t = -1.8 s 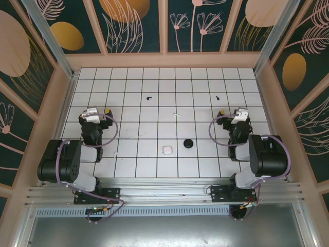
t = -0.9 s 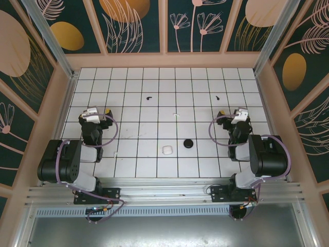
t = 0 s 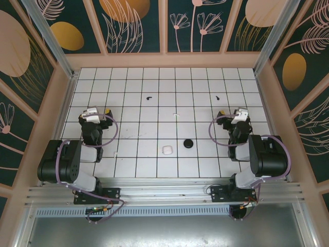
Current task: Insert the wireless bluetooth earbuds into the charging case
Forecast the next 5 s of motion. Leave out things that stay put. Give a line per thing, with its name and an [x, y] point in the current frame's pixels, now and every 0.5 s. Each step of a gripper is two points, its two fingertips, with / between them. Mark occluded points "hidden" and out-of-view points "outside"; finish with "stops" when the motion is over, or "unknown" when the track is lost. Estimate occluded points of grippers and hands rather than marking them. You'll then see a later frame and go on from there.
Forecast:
white charging case: [167, 150] [167, 150] [167, 150] hidden hidden hidden [170, 136] [171, 136] [171, 130] [167, 113] [166, 101]
robot's left gripper: [88, 112]/[106, 110] [83, 107]/[101, 102] [116, 134]/[132, 130] [118, 134]/[134, 131] [129, 136]/[142, 134] [134, 130]/[146, 129] [155, 124]/[162, 124] [169, 132]/[174, 132] [173, 132]/[173, 132] [164, 109]/[165, 109] [163, 99]/[164, 99]
robot's right gripper: [223, 111]/[240, 114] [225, 100]/[242, 106] [177, 140]/[194, 141] [161, 153]/[175, 151] [164, 153]/[174, 150] [168, 151]/[174, 148] [169, 140]/[175, 135] [172, 140]/[176, 135] [171, 140]/[179, 131] [183, 116]/[191, 115] [173, 109]/[177, 110]

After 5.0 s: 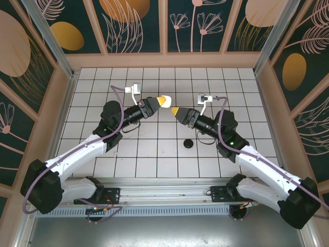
white charging case: [166, 101] [167, 102] [169, 100] [172, 98] [174, 101] [171, 114] [167, 121] [167, 123] [162, 125] [158, 123] [156, 120]
robot's left gripper: [163, 99]/[164, 99] [165, 100]/[165, 100] [164, 99]/[165, 99] [158, 102]/[163, 104] [150, 99]/[159, 109] [159, 113]/[161, 128] [164, 116]/[164, 126] [165, 120]/[165, 127] [164, 124]/[164, 124] [153, 120]/[153, 121] [154, 121]/[154, 121]
robot's right gripper: [173, 109]/[177, 109] [170, 105]/[172, 106] [168, 104]/[168, 104] [175, 96]/[177, 95] [177, 104]/[179, 102] [174, 115]/[176, 113] [170, 124]/[171, 122] [170, 125]/[171, 123] [168, 122]/[174, 110] [164, 122]/[171, 111] [159, 120]/[166, 111]

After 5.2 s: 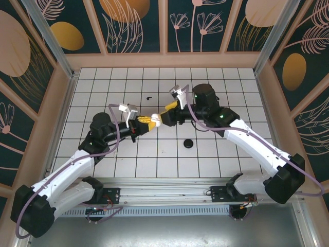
white charging case: [156, 120] [151, 119] [111, 112] [93, 116] [91, 121] [92, 121] [93, 121] [95, 121] [94, 121] [94, 121] [97, 121]
white earbud: [116, 154] [116, 154] [116, 154] [116, 154] [116, 154] [118, 155] [123, 155] hidden hidden hidden [135, 144]
robot's left gripper: [153, 121]/[153, 121] [149, 121]/[150, 121] [114, 115]/[115, 115] [94, 119]/[95, 119] [91, 125]/[92, 125] [91, 124]/[92, 125] [92, 124]/[93, 124] [95, 125]/[95, 125] [93, 125]/[94, 125] [93, 125]/[94, 125] [96, 125]/[96, 125]
robot's right gripper: [159, 116]/[166, 109] [162, 109]/[169, 104] [149, 121]/[156, 122] [114, 142]/[121, 142] [114, 152]/[121, 150] [116, 151]/[121, 150] [126, 150]/[130, 149] [121, 151]/[127, 147] [119, 156]/[128, 149] [127, 154]/[135, 147] [156, 131]/[164, 127]

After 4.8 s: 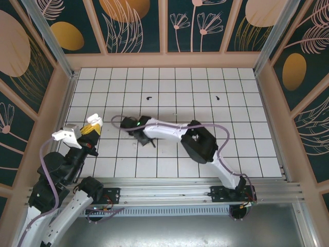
white charging case: [95, 121] [100, 122] [103, 124] [104, 124] [105, 124] [105, 125] [110, 125] [116, 126] [119, 126] stops
white earbud: [135, 144] hidden hidden hidden hidden hidden hidden [161, 146] [165, 144] [169, 142] [170, 142]
robot's left gripper: [94, 125]/[95, 125] [99, 126]/[100, 126] [102, 127]/[103, 127] [103, 127]/[104, 127] [104, 127]/[105, 128] [104, 127]/[105, 128] [105, 128]/[105, 128] [114, 129]/[114, 129] [118, 129]/[118, 129] stops
robot's right gripper: [147, 138]/[155, 133] [143, 141]/[151, 138] [134, 148]/[139, 147] [131, 144]/[135, 143] [132, 144]/[136, 143] [134, 144]/[138, 143] [138, 144]/[140, 143] [165, 142]/[167, 142] [162, 143]/[165, 143] [175, 137]/[181, 138] [172, 140]/[176, 141]

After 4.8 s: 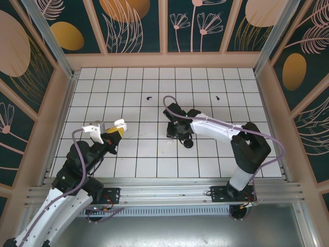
white charging case: [120, 126] [121, 126] [122, 127] [123, 127] [124, 127] [125, 127] stops
robot's left gripper: [119, 128]/[120, 128] [121, 129]/[121, 129] [121, 129]/[122, 129] [122, 129]/[122, 129] [122, 129]/[123, 129] [124, 129]/[124, 129] stops
robot's right gripper: [171, 135]/[177, 136] [168, 140]/[172, 142] [167, 141]/[171, 143] [165, 136]/[170, 137] [168, 131]/[172, 131] [167, 130]/[171, 131] [168, 132]/[171, 132] [167, 129]/[169, 129] [164, 129]/[168, 129] stops

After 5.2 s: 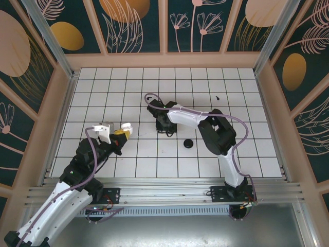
white charging case: [127, 129] [127, 130] [135, 130] [141, 129] [142, 125] [141, 120] [140, 119] [140, 119] [141, 118] [140, 117] [139, 116]
robot's left gripper: [126, 131]/[126, 131] [126, 132]/[127, 132] [134, 133]/[134, 134] [139, 131]/[139, 131] [141, 128]/[141, 128] [139, 124]/[139, 124] [138, 123]/[139, 123] [139, 122]/[139, 122] [140, 121]/[140, 122] [139, 120]/[139, 120] [138, 118]/[138, 118]
robot's right gripper: [164, 131]/[169, 131] [165, 130]/[167, 130] [165, 121]/[166, 121] [159, 113]/[160, 113] [145, 114]/[146, 114] [144, 117]/[144, 116] [143, 116]/[144, 116] [145, 114]/[145, 114] [144, 114]/[145, 114] stops

